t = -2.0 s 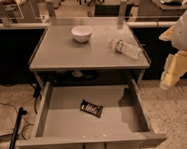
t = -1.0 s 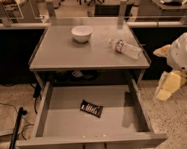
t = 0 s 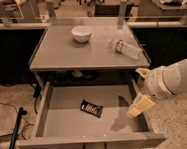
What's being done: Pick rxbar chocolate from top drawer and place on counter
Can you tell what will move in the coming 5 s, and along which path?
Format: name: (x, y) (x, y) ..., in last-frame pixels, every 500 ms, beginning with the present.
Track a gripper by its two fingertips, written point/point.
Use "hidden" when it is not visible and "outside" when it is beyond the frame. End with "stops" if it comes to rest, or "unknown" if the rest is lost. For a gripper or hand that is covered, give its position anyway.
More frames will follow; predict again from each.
robot gripper with yellow fingers: (129, 115)/(136, 70) (126, 116)/(133, 72) (115, 119)/(123, 78) (104, 123)/(113, 85) (98, 126)/(109, 90) (95, 127)/(106, 93) (92, 126)/(105, 95) (90, 127)/(102, 97) (89, 128)/(100, 98) (87, 129)/(97, 99) (87, 127)/(96, 99)

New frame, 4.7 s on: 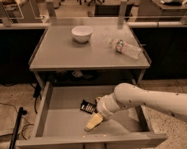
black chocolate rxbar: (91, 109) (91, 109) (91, 109) (91, 108) (90, 108) (89, 108) (90, 102) (93, 92) (103, 79) (104, 69) (102, 67)
grey drawer: (92, 114) (92, 114) (92, 114) (92, 115) (92, 116) (92, 118) stops
robot gripper with yellow fingers: (87, 129)/(97, 99) (87, 126)/(96, 99) (87, 123)/(96, 100) (87, 119)/(95, 101) (88, 116)/(94, 101) (88, 112)/(92, 101) (88, 106)/(92, 96) (92, 97)/(95, 86) (103, 83)/(105, 74) (104, 75)/(106, 64) (103, 72)/(104, 61)

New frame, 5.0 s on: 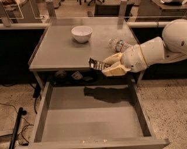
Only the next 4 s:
black chocolate rxbar: (102, 67) (96, 58) (89, 50) (86, 45) (89, 46) (92, 47) (93, 48) (92, 51) (91, 55)
robot gripper with yellow fingers: (103, 72)/(104, 61) (96, 62)/(97, 53) (89, 53)/(91, 45) (85, 47)/(87, 39) (89, 48)/(91, 41) (92, 49)/(94, 42) (92, 51)/(94, 44) (92, 54)/(96, 43) (94, 59)/(101, 37)

